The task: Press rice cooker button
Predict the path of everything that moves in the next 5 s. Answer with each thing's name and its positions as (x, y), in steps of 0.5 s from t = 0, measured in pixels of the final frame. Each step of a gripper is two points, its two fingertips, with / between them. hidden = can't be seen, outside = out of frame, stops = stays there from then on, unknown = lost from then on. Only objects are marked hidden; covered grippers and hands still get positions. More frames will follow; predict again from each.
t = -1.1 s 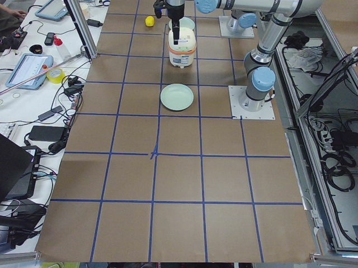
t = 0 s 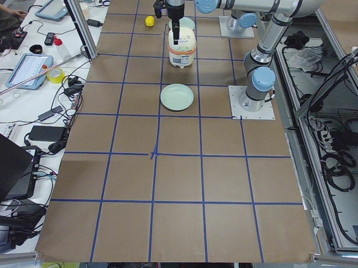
white rice cooker lid: (182, 39) (182, 39) (182, 39) (182, 39) (182, 39) (182, 38) (182, 37) (183, 35) (183, 33) stops
right black gripper: outside outside (180, 18)/(180, 17) (181, 23)/(181, 21) (181, 28)/(181, 27) (181, 29)/(181, 28) (181, 28)/(181, 27) outside outside outside outside

